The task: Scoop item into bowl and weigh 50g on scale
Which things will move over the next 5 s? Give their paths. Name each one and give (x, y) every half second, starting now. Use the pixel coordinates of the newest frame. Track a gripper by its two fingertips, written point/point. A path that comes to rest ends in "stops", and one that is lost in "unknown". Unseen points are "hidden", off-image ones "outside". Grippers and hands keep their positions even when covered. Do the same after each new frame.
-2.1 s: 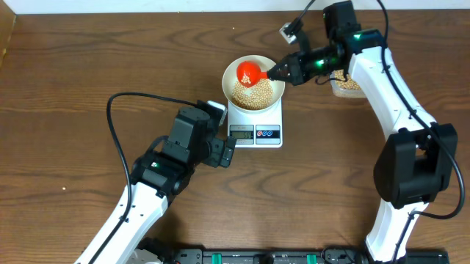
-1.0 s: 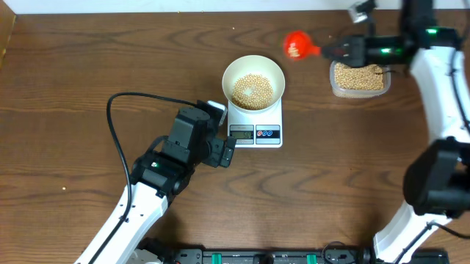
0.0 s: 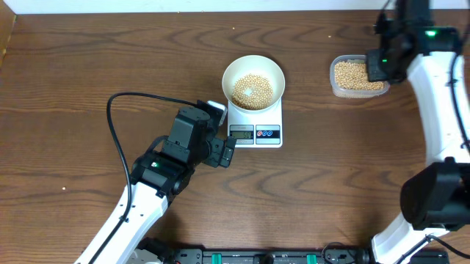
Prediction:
red plastic scoop: hidden hidden (382, 61) (368, 78) (367, 82) (361, 82) stops
robot's right gripper: (379, 70)/(379, 70) (384, 67)/(384, 67) (384, 56)/(384, 56) (362, 69)/(382, 88) (370, 79)/(396, 99) (372, 68)/(397, 86) (372, 76)/(400, 94) (370, 88)/(408, 94) (351, 105)/(395, 101) (349, 134)/(390, 129) (361, 142)/(402, 147)

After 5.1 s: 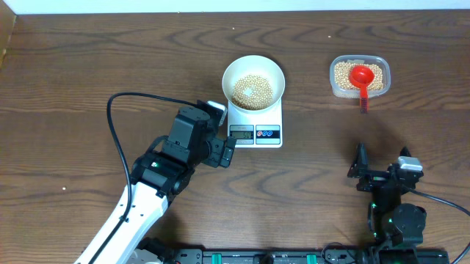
robot's left gripper: (200, 126)/(233, 140) (200, 126)/(233, 140) (200, 126)/(233, 140) (198, 121)/(232, 135) (140, 112)/(181, 116) (117, 140)/(159, 138) (120, 152)/(159, 147) stops

